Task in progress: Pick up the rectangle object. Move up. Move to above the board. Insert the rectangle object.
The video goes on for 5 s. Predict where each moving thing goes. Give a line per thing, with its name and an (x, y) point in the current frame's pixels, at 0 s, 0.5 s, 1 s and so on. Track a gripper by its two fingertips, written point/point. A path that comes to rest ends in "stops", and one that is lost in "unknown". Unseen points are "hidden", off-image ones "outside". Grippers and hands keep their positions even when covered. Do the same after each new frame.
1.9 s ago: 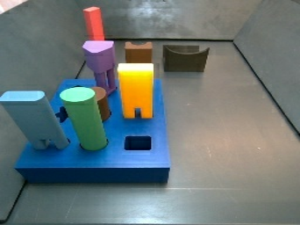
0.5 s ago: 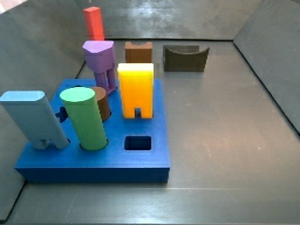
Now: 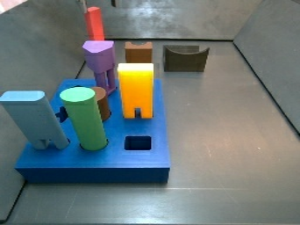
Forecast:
red rectangular block: (97, 32) (97, 32) (97, 32) (96, 32) (96, 32) (97, 27) (97, 18) (99, 9) (101, 3) (101, 1) (110, 1)
gripper: (114, 7)/(88, 12) (102, 16)/(80, 22) (104, 22)/(81, 28) (97, 23)/(87, 26) (98, 23)/(88, 26) (100, 18)/(89, 21) (98, 4)/(87, 7) outside outside outside outside

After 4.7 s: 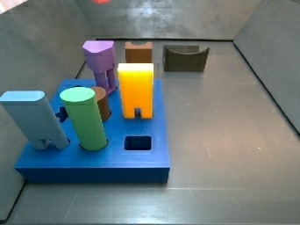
red rectangular block: (101, 0) (117, 1) (133, 3) (143, 4) (140, 12) (136, 38) (133, 65) (129, 86) (133, 93) (135, 98) (137, 102)
gripper: outside outside outside outside outside outside (165, 38)/(130, 37) (147, 69)/(115, 69) (151, 76)/(120, 77) (153, 78)/(124, 79) (153, 85)/(124, 85)

